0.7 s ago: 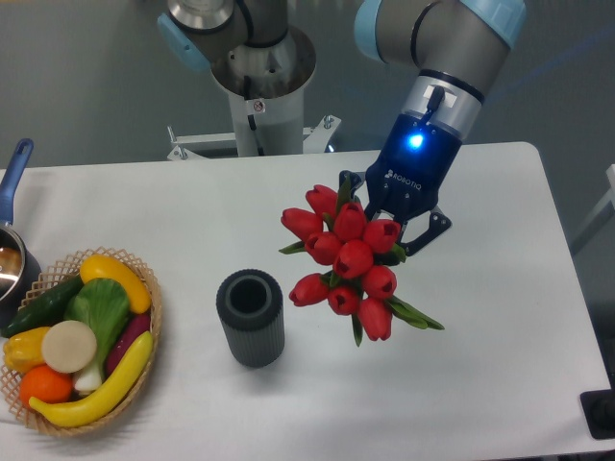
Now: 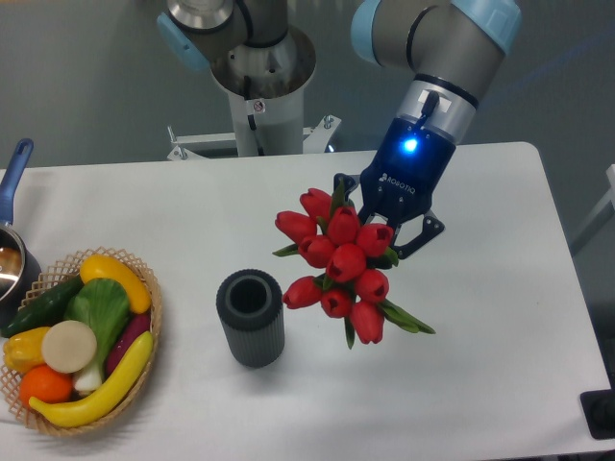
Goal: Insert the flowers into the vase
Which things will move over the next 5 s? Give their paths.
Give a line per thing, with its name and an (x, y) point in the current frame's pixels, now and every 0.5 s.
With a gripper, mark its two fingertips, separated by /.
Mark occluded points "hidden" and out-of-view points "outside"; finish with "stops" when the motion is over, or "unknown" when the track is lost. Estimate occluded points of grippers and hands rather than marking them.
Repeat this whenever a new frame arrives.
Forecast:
red tulip bouquet: (345, 265) (312, 258) (279, 251) (260, 204) (254, 206) (247, 207) (247, 229) (248, 252) (245, 264) (239, 274) (238, 278)
gripper: (364, 281)/(339, 267) (348, 289)/(324, 275) (302, 286)/(280, 269) (266, 239)/(247, 218) (235, 225)/(218, 203) (238, 246)/(222, 224) (241, 266)/(226, 245) (246, 285)/(232, 265) (247, 298)/(233, 279) (242, 302)/(228, 283) (249, 307)/(227, 278)

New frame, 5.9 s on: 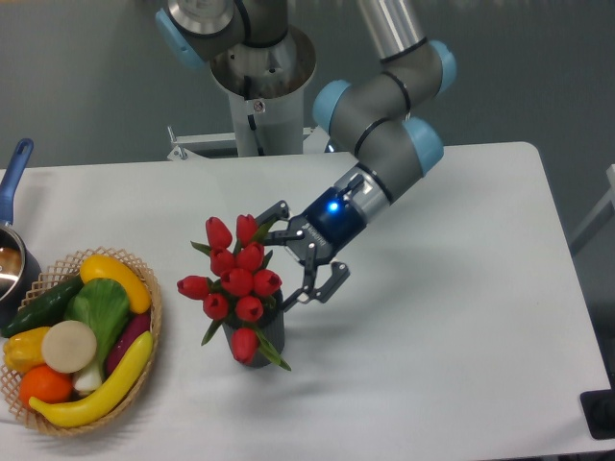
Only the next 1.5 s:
gripper: (278, 308)/(240, 264) (368, 243)/(316, 215) (468, 192)/(407, 180) (483, 153)/(433, 132)

